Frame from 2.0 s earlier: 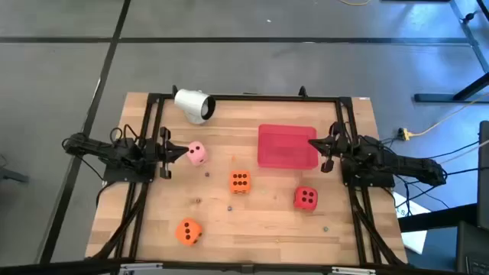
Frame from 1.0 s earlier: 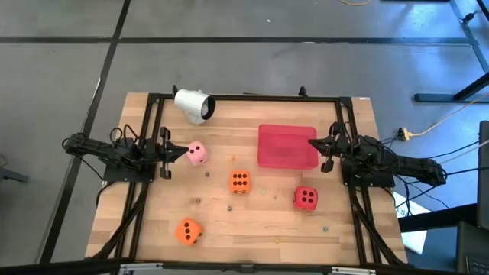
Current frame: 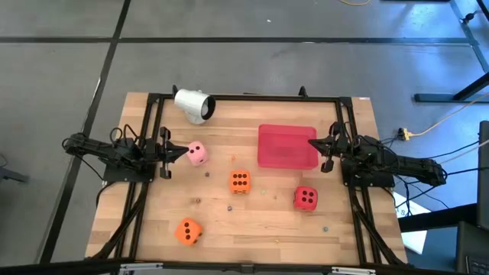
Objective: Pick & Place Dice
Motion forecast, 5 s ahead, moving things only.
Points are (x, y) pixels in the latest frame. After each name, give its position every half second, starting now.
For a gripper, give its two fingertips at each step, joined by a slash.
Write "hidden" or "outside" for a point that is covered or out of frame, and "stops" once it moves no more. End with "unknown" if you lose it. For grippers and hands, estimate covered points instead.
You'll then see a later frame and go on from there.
robot's left gripper: (191, 152)/(191, 152) (191, 152)/(191, 152) (191, 152)/(191, 152) (191, 152)/(191, 152) (191, 151)/(191, 152) (190, 151)/(190, 151) (186, 144)/(186, 146) (195, 135)/(197, 142) (194, 129)/(202, 142) (193, 129)/(203, 144) (193, 134)/(203, 148)
robot's right gripper: (308, 141)/(309, 140) (308, 141)/(309, 140) (308, 141)/(309, 140) (308, 141)/(309, 140) (308, 141)/(309, 140) (308, 144)/(308, 144) (317, 124)/(318, 123) (317, 128)/(319, 125) (316, 127)/(322, 118) stops

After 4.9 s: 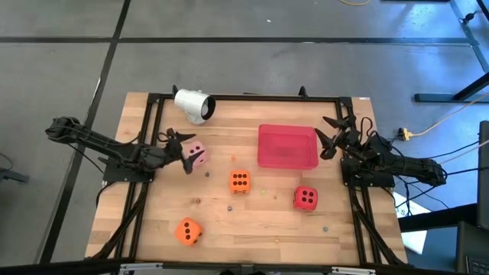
robot's left gripper: (196, 135)/(204, 150) (192, 139)/(201, 151) (193, 139)/(203, 151) (194, 135)/(204, 148) (194, 135)/(204, 149) (196, 136)/(205, 151) (202, 148)/(208, 163) (199, 141)/(207, 156) (196, 138)/(206, 154) (194, 136)/(205, 150) (192, 138)/(203, 152)

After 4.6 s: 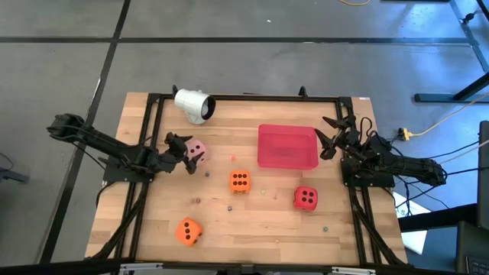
robot's left gripper: (193, 136)/(204, 151) (193, 139)/(203, 153) (192, 139)/(203, 153) (192, 139)/(202, 154) (191, 141)/(201, 155) (192, 142)/(201, 157) (193, 142)/(201, 159) (193, 143)/(200, 160) (191, 147)/(199, 163) (195, 148)/(201, 163) (199, 145)/(205, 160)

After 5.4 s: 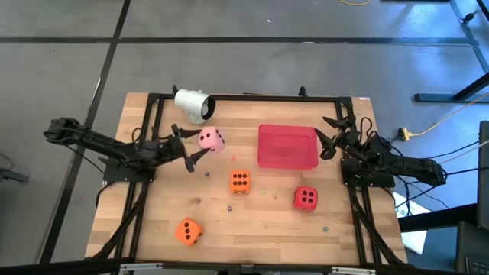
pink die: (212, 140) (233, 134) (255, 133) (265, 134) stops
robot's left gripper: (203, 135)/(209, 152) (227, 127)/(232, 145) (255, 130)/(259, 148) (268, 133)/(271, 149) (265, 130)/(267, 147) (265, 131)/(267, 147) (265, 131)/(267, 147) (265, 130)/(267, 147) (265, 130)/(267, 146) (264, 126)/(267, 143) (246, 124)/(251, 141)
robot's right gripper: (315, 129)/(323, 117) (315, 129)/(323, 117) (315, 129)/(323, 117) (315, 129)/(323, 117) (315, 129)/(323, 117) (313, 130)/(320, 118) (291, 131)/(298, 119) (266, 132)/(273, 121) stops

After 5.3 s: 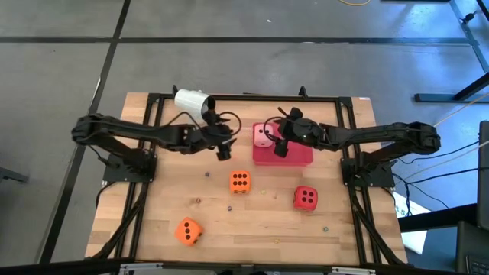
robot's left gripper: (231, 126)/(237, 144) (211, 129)/(216, 149) (209, 134)/(213, 154) (209, 136)/(213, 156) (210, 140)/(213, 159) stops
robot's right gripper: (268, 134)/(273, 122) (266, 134)/(271, 121) (265, 136)/(272, 118) (266, 142)/(271, 122) (287, 173)/(289, 154) (302, 201)/(304, 182) (306, 210)/(307, 189) (310, 207)/(313, 187) (309, 208)/(310, 188) (306, 210)/(308, 190) (305, 212)/(308, 192)

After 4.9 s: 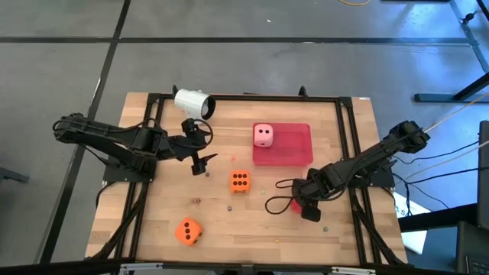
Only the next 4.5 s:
red die: (303, 202) (302, 203) (301, 203) (301, 204) (296, 201) (281, 182) (267, 156) (265, 151) stops
robot's left gripper: (213, 140)/(217, 160) (213, 140)/(217, 160) (213, 140)/(217, 160) (213, 140)/(217, 160) (213, 140)/(217, 160) (213, 140)/(217, 160) (213, 140)/(217, 160) (220, 138)/(225, 157) (232, 137)/(236, 156) (238, 134)/(242, 153)
robot's right gripper: (306, 212)/(309, 192) (302, 213)/(304, 193) (301, 213)/(303, 193) (300, 211)/(301, 191) (299, 211)/(299, 192) (282, 197)/(279, 177) (272, 165)/(271, 145) (268, 161)/(267, 142) (266, 163)/(264, 144) (266, 163)/(263, 146)

